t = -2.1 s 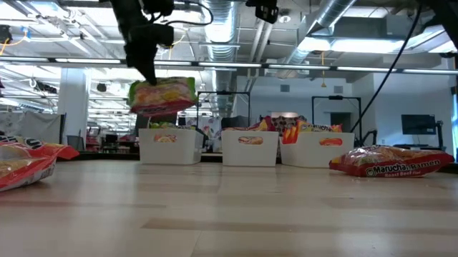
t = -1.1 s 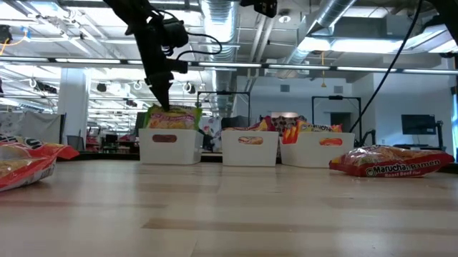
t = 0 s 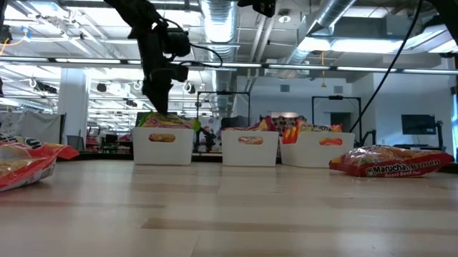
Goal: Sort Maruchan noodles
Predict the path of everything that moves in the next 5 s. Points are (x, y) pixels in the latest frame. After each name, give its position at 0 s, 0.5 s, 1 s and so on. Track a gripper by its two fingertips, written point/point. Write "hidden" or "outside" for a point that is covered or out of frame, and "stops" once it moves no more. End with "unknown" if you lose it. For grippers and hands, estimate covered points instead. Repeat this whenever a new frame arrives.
green Maruchan noodle packet: (167, 128) (167, 128) (167, 129) (167, 131) (167, 133) (165, 138) stops
robot's left gripper: (163, 116)/(165, 115) (164, 92)/(165, 86) (160, 122)/(161, 119) (154, 134)/(156, 132) (156, 141)/(158, 140) (150, 157)/(153, 156) (161, 134)/(163, 134) (164, 97)/(167, 92) (172, 32)/(171, 22) (155, 21)/(152, 10) (153, 29)/(151, 18)
robot's right gripper: outside/(239, 6) outside/(243, 8) outside/(244, 8) outside/(244, 8) outside/(241, 7) outside/(241, 7) outside/(242, 9) (249, 1)/(251, 13) (285, 26)/(286, 37) (331, 60)/(334, 72) (378, 48)/(384, 65)

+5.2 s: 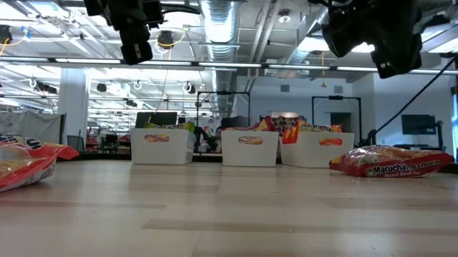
dark red Maruchan noodle packet: (391, 161) (391, 161) (391, 161) (391, 161) (392, 161) (396, 162) (390, 160) (352, 149) (279, 105) (260, 106) (254, 120)
robot's left gripper: (151, 33)/(149, 22) (151, 33)/(149, 22) (156, 45)/(156, 35) (156, 54)/(157, 45) (155, 60)/(157, 52) (159, 62)/(160, 54) (158, 64)/(160, 56) stops
robot's right gripper: (397, 57)/(402, 74) (405, 106)/(410, 124) (369, 99)/(373, 113) (359, 124)/(358, 131) (378, 141)/(376, 146) (388, 153)/(387, 158) (389, 155)/(389, 156) (356, 132)/(356, 132) (284, 86)/(284, 86) (261, 76)/(261, 76) (259, 104)/(259, 104)

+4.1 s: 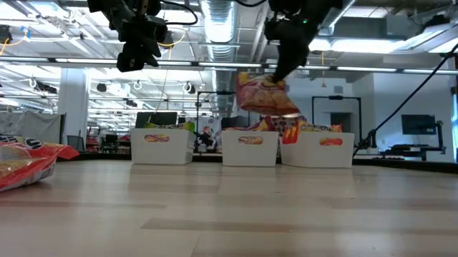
dark red Maruchan noodle packet: (265, 95) (259, 109) (253, 123) (249, 128) stops
robot's right gripper: (274, 82)/(274, 82) (260, 85)/(260, 85) (257, 107)/(257, 107) (253, 117)/(253, 117) (250, 117)/(251, 117) (255, 103)/(261, 106) (259, 110)/(267, 116) (264, 121)/(272, 126) (259, 127)/(267, 132) (257, 133)/(266, 138) (260, 124)/(268, 130)

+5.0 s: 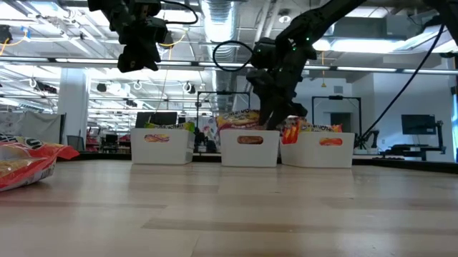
orange Maruchan noodle packet: (24, 162) (24, 162) (24, 162) (24, 162) (24, 162) (24, 162) (24, 162) (22, 162) (17, 162) (22, 158) (44, 145)
robot's left gripper: (157, 69)/(160, 62) (152, 76)/(156, 70) (119, 66)/(122, 58) (97, 52)/(96, 38) (67, 92)/(64, 75) (43, 128)/(33, 113) (43, 137)/(27, 124) (37, 143)/(19, 129) (5, 174)/outside outside (47, 116)/(47, 116)
robot's right gripper: (260, 124)/(268, 130) (260, 112)/(268, 121) (246, 62)/(251, 74) (241, 48)/(246, 63) (235, 20)/(241, 40) (233, 16)/(240, 37) (232, 18)/(240, 39) (232, 18)/(240, 39) (233, 15)/(241, 36) (233, 16)/(241, 37) outside/(262, 2)

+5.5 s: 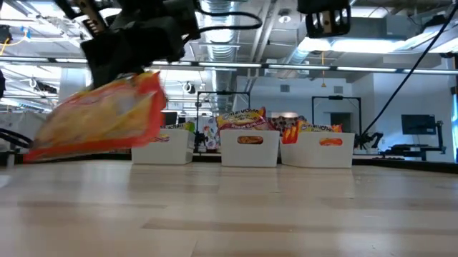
orange Maruchan noodle packet: (102, 118) (203, 81) (220, 77) (230, 74) (244, 68) (266, 69) (289, 70) (311, 71) (314, 91) (317, 111) (315, 130)
robot's left gripper: (104, 95)/(104, 95) (186, 67)/(185, 67) (202, 66)/(202, 66) (211, 63)/(211, 63) (227, 56)/(227, 55) (228, 55)/(227, 51) (228, 50)/(225, 34) (228, 37)/(226, 21) (234, 35)/(234, 22) (233, 45)/(234, 35) (229, 50)/(231, 41)
robot's right gripper: outside/(300, 16) (322, 41)/(324, 60) (277, 50)/(284, 67) (245, 45)/(255, 64) (245, 47)/(252, 62) (249, 54)/(249, 55) (264, 50)/(265, 51) (311, 60)/(312, 61) (320, 79)/(320, 80) (320, 100)/(320, 100) (314, 128)/(314, 128)

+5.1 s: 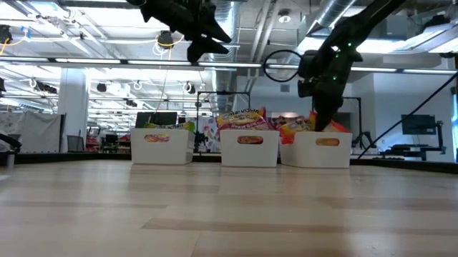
robot's left gripper: (228, 51)/(230, 42) (227, 53)/(229, 44) (225, 54)/(228, 45) (216, 32)/(217, 22) (206, 21)/(206, 8) (198, 9)/outside (190, 5)/outside (191, 7)/outside (189, 8)/outside (189, 13)/outside (190, 17)/outside
robot's right gripper: (316, 132)/(316, 132) (327, 134)/(329, 136) (319, 116)/(324, 121) (321, 71)/(326, 80) (375, 42)/(379, 58) outside outside outside outside outside outside

